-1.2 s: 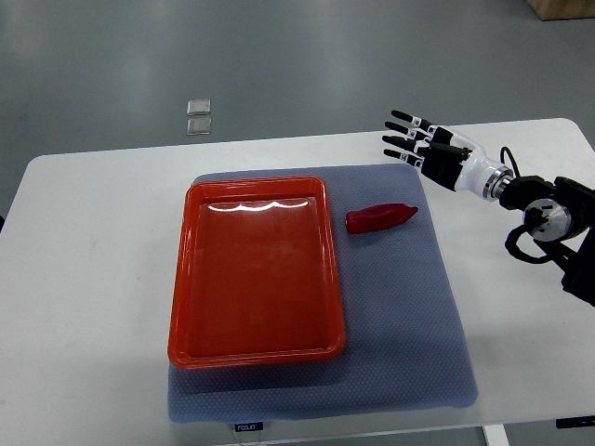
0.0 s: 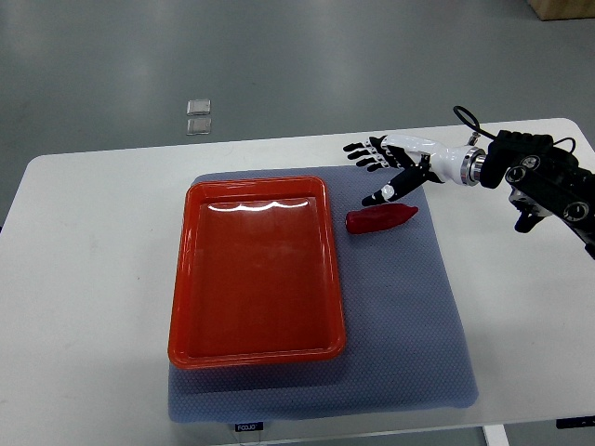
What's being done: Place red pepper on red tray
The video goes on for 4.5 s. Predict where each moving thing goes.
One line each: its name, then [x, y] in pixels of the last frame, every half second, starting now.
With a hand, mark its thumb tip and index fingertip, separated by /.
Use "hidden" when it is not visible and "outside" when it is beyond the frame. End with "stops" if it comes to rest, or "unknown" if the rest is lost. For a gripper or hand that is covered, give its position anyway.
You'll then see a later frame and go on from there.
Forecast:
red pepper: [379, 218] [379, 218] [379, 218] [378, 216] [374, 214] [324, 231] [275, 249] [257, 258] [260, 261] [261, 263]
black and white robot hand: [363, 202]/[344, 149] [390, 221]/[353, 177] [396, 226]/[365, 194] [382, 228]/[357, 205] [380, 223]/[360, 202] [332, 238]/[309, 218] [284, 253]/[258, 235] [280, 234]/[258, 206] [306, 193]/[291, 147] [385, 158]/[359, 121]

